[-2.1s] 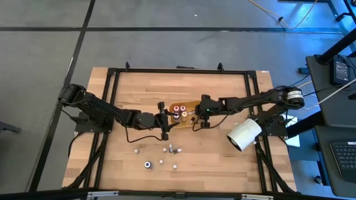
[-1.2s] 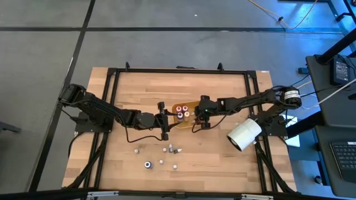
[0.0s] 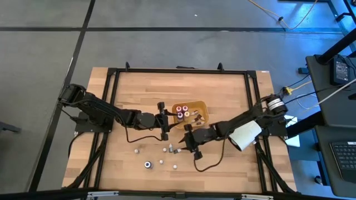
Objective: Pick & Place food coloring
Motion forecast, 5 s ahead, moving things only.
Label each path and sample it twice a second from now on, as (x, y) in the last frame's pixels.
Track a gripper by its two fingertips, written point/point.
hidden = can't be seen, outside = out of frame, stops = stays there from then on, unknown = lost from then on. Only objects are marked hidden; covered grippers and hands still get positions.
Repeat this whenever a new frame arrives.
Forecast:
small green food coloring bottle: (177, 151) (177, 151) (177, 151) (181, 148) (192, 119) (194, 113) (194, 113) (194, 113) (194, 111) stops
robot's left gripper: (179, 115)/(180, 123) (179, 115)/(179, 123) (178, 115)/(179, 123) (178, 115)/(179, 123) (178, 116)/(179, 123) (179, 120)/(179, 127) (178, 129)/(177, 136) (176, 136)/(174, 145) (172, 144)/(170, 152) (166, 145)/(165, 153) (167, 145)/(165, 153)
robot's right gripper: (181, 149)/(179, 143) (179, 153)/(177, 148) (179, 153)/(178, 149) (182, 148)/(181, 146) (198, 119)/(198, 116) (200, 113)/(200, 111) stops

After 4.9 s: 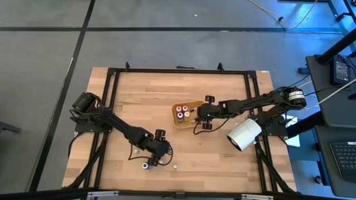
robot's left gripper: (166, 146)/(165, 154) (166, 147)/(165, 151) (168, 147)/(168, 148) (191, 126)/(191, 128) (198, 108)/(198, 110) (197, 108)/(198, 110) (197, 107)/(198, 110) (195, 105)/(196, 108) (182, 116)/(183, 120) (178, 118)/(178, 121) (177, 122)/(177, 125)
robot's right gripper: (200, 115)/(200, 111) (200, 115)/(200, 111) (197, 114)/(197, 110) (205, 110)/(207, 106) (207, 111)/(209, 107) (208, 111)/(209, 107) (208, 112)/(209, 107) (204, 120)/(204, 115) (193, 141)/(191, 136) (180, 162)/(178, 157) (178, 170)/(174, 163)

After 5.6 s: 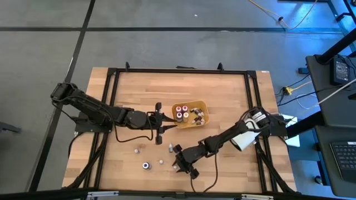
small white-capped dropper bottle: (175, 167) (179, 162) (191, 138) (194, 124) (194, 122) (193, 121) (192, 120) stops
robot's left gripper: (177, 122)/(177, 125) (177, 122)/(177, 125) (177, 123)/(177, 126) (176, 123)/(176, 127) (172, 125)/(172, 129) (168, 132)/(168, 136) (165, 136)/(165, 139) (166, 139)/(165, 143) (166, 141)/(164, 149) (166, 147)/(162, 155) (156, 162)/(151, 169)
robot's right gripper: (176, 171)/(172, 166) (177, 166)/(176, 164) (191, 141)/(191, 138) (195, 114)/(195, 112) (196, 111)/(196, 109) (195, 112)/(196, 108) (192, 107)/(192, 102) (197, 119)/(196, 114) stops

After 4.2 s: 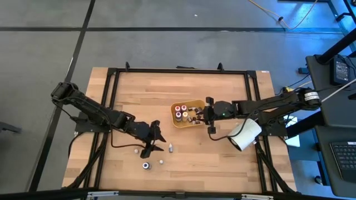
large dark blue food coloring bottle: (146, 166) hidden hidden hidden hidden hidden hidden (166, 145) (182, 118) stops
small gray-blue dropper bottle: (161, 162) (161, 162) (161, 162) (161, 162) (161, 162) (161, 162) (162, 161) (171, 158) (174, 154) stops
robot's left gripper: (166, 142)/(164, 150) (163, 151)/(160, 159) (152, 162)/(147, 170) (149, 161)/(145, 168) (149, 161)/(145, 169) (148, 161)/(145, 167) (149, 162)/(147, 166) (166, 142)/(166, 147) (180, 117)/(181, 121) stops

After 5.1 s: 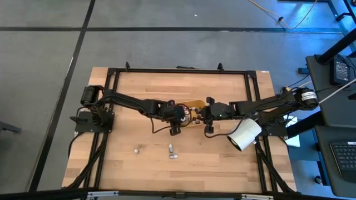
robot's left gripper: (180, 117)/(181, 122) (178, 117)/(179, 122) (168, 136)/(168, 142) (160, 151)/(159, 159) (160, 150)/(159, 160) (141, 141)/(144, 149) (137, 145)/(142, 152) (135, 148)/(140, 155) (136, 149)/(139, 153) stops
robot's right gripper: (196, 118)/(197, 114) (196, 121)/(196, 117) (194, 127)/(193, 122) (193, 144)/(190, 133) (194, 149)/(190, 138) (194, 149)/(190, 138) (194, 148)/(190, 137) (192, 145)/(189, 133) stops

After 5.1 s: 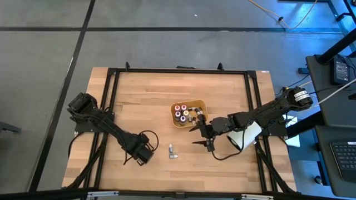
small pink food coloring bottle: hidden hidden hidden hidden hidden hidden hidden (175, 132) (184, 133) stops
robot's left gripper: (134, 150)/(137, 153) (136, 151)/(136, 151) (136, 150)/(136, 151) (135, 148)/(138, 152) (136, 147)/(140, 151) (137, 147)/(140, 149) (139, 147)/(140, 149) (169, 132)/(170, 135) (186, 132)/(186, 135) stops
robot's right gripper: (192, 143)/(189, 131) (192, 142)/(189, 131) (192, 142)/(189, 131) (192, 142)/(189, 131) (192, 142)/(189, 131) (192, 142)/(189, 131) (192, 142)/(189, 131) (188, 142)/(185, 130) (187, 139)/(185, 127) (186, 134)/(186, 129) (186, 133)/(186, 130)

